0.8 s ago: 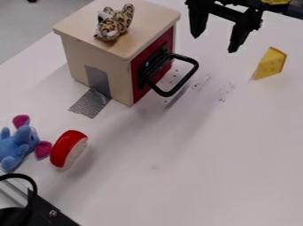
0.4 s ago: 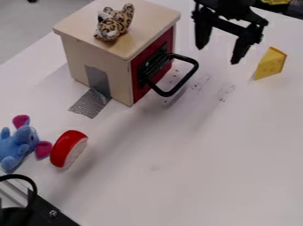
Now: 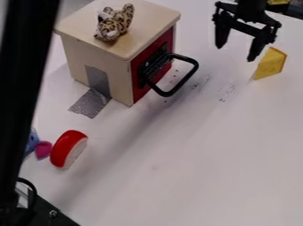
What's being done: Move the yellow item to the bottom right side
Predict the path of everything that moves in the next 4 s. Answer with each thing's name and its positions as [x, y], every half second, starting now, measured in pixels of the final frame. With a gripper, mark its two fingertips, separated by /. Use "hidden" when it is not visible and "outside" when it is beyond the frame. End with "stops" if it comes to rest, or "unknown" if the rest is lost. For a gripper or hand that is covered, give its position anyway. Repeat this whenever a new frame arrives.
yellow cheese wedge: [271, 64] [273, 65] [275, 67] [277, 69] [279, 71] [272, 67] [260, 63] [223, 96] [179, 170]
black robot gripper: [219, 48]/[249, 61] [232, 52]/[262, 65] [244, 56]/[274, 68] [255, 64]/[282, 78] [260, 72]/[281, 86] [252, 71]/[272, 85] [238, 68]/[260, 83] [200, 100]/[225, 117] [155, 169]/[183, 189]

